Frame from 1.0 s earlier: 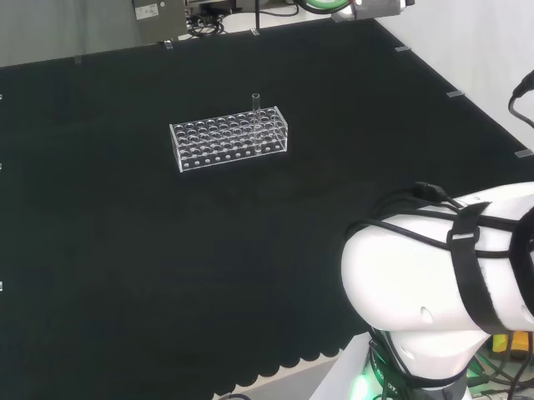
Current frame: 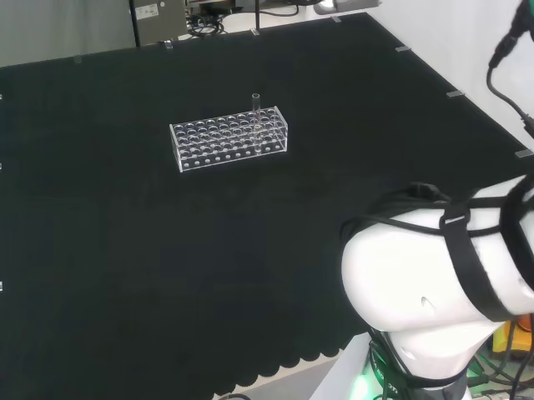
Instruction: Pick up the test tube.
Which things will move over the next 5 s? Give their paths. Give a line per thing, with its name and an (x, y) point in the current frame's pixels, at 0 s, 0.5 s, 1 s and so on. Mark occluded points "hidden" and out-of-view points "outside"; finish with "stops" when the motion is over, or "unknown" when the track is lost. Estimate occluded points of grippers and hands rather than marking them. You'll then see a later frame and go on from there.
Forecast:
robot's hand: outside outside outside (239, 16) (253, 53) (260, 80) (254, 94) (251, 101) (250, 105) stops

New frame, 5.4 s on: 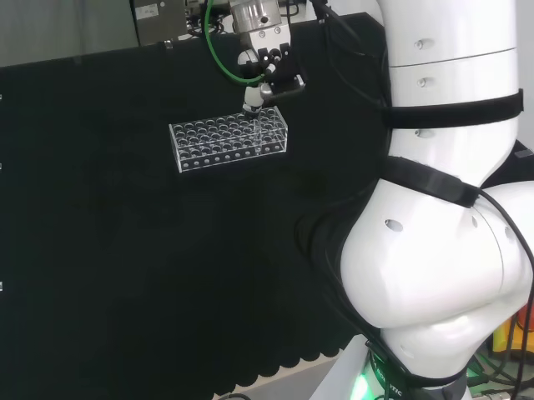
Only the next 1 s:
clear glass test tube: (257, 124) (254, 118) (251, 112)
robot's hand: (243, 105) (240, 104) (238, 89)

